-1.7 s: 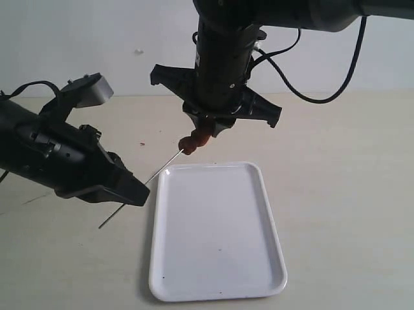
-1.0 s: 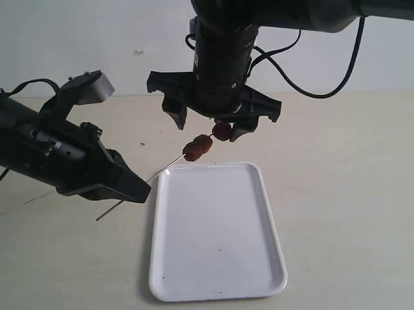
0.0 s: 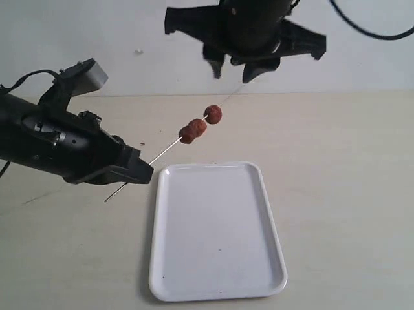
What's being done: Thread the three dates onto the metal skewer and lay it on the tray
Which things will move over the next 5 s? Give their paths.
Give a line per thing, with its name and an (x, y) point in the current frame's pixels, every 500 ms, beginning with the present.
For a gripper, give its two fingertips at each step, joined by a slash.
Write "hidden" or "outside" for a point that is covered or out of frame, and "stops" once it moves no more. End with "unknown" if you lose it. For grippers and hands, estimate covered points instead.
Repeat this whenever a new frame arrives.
thin metal skewer: (175, 143) (190, 150) (196, 184) (200, 206) (205, 224) (214, 223) (221, 232) stops
red date: (187, 134) (197, 138) (201, 169) (202, 192) (205, 210) (212, 209) (218, 214) stops
red date: (197, 127) (201, 129) (203, 159) (203, 182) (205, 201) (212, 200) (214, 202) stops
red date: (213, 114) (210, 112) (207, 142) (206, 166) (205, 186) (210, 186) stops
robot's left gripper: (149, 178)/(151, 178) (182, 184)/(183, 184) (197, 222)/(199, 221) (200, 247)/(202, 246) (212, 258)/(214, 258) (200, 264)/(231, 254) (202, 260)/(233, 251) (190, 127)/(191, 126) outside outside outside
robot's right gripper: (212, 76)/(245, 81) (362, 64)/(363, 64) (411, 122)/(411, 122) (401, 115)/(402, 115) (401, 114)/(401, 114) (400, 114)/(400, 114) (396, 111)/(396, 111) (396, 111)/(396, 111) outside outside outside

